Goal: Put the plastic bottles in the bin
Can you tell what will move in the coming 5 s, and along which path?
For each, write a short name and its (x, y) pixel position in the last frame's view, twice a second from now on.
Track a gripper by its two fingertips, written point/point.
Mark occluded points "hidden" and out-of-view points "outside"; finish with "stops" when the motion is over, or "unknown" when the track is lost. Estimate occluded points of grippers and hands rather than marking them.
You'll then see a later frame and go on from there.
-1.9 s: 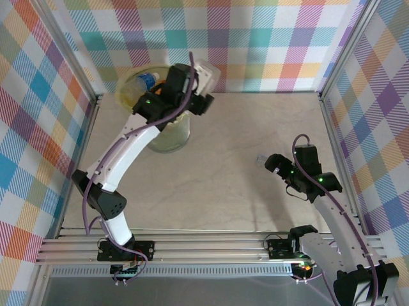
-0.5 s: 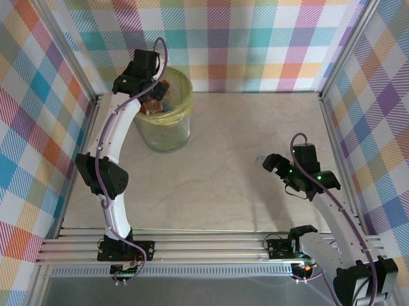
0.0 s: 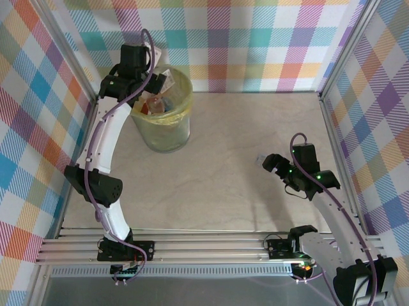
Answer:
slim clear bottle with pink label: (277, 165) (277, 165) (277, 165) (277, 166) (274, 173) (269, 188) (270, 197) (273, 204) (273, 203) (270, 203) (268, 200)
robot's left gripper: (131, 65)/(156, 77) (131, 62)/(156, 70) (129, 82)/(157, 87) (126, 101)/(153, 100) (128, 108)/(154, 104) (149, 111)/(174, 113) (230, 176)/(237, 200) (249, 180)/(254, 204) (251, 170)/(261, 191) (243, 172)/(256, 192) (234, 170)/(249, 188)
robot's right gripper: (268, 164)/(286, 176) (272, 167)/(292, 180) (271, 152)/(291, 160) (265, 149)/(283, 156) (262, 157)/(279, 166) (261, 161)/(279, 170) (264, 164)/(283, 174) (264, 167)/(283, 177) (263, 174)/(281, 186) (261, 180)/(281, 190) (256, 189)/(276, 197)

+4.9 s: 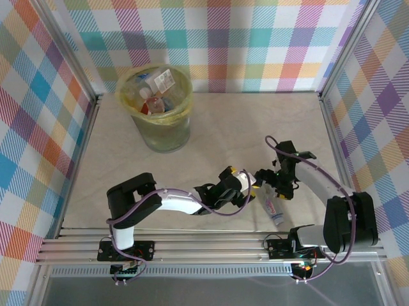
slim clear bottle with pink label: (270, 203) (263, 192) (256, 181) (246, 164) (232, 144) (204, 110) (176, 76) (157, 71) (161, 78) (162, 84) (163, 83)
robot's left gripper: (236, 172)/(251, 190) (224, 159)/(244, 175) (224, 155)/(245, 169) (228, 158)/(246, 171) (229, 158)/(239, 164) (218, 137)/(228, 142) (170, 91)/(182, 96) (146, 79)/(157, 85) (145, 81)/(160, 93) (147, 82)/(162, 94) (151, 68)/(168, 76)
robot's right gripper: (256, 187)/(277, 195) (260, 189)/(272, 194) (255, 166)/(264, 170) (238, 144)/(245, 149) (234, 141)/(241, 146) (234, 110)/(251, 116) (252, 105)/(273, 110) (249, 115)/(270, 121) (247, 117)/(267, 124) (247, 118)/(267, 125) (246, 121)/(266, 128)

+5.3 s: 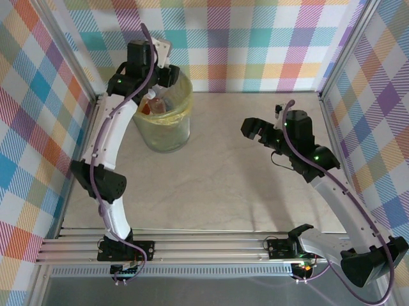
robot's left gripper: (157, 64)/(173, 69) (159, 77)/(170, 81) (156, 81)/(170, 87) (152, 81)/(172, 90) (126, 66)/(156, 72) (105, 134)/(132, 129) (118, 171)/(141, 163) (116, 163)/(139, 155) (120, 153)/(143, 148) (130, 152)/(151, 151) (133, 152)/(154, 151)
robot's right gripper: (245, 124)/(264, 131) (244, 126)/(264, 134) (244, 126)/(264, 134) (245, 126)/(264, 134) (254, 128)/(276, 135) (268, 148)/(292, 152) (268, 161)/(293, 161) (271, 158)/(295, 158) (271, 151)/(293, 151) (270, 146)/(293, 145) (268, 146)/(290, 144)

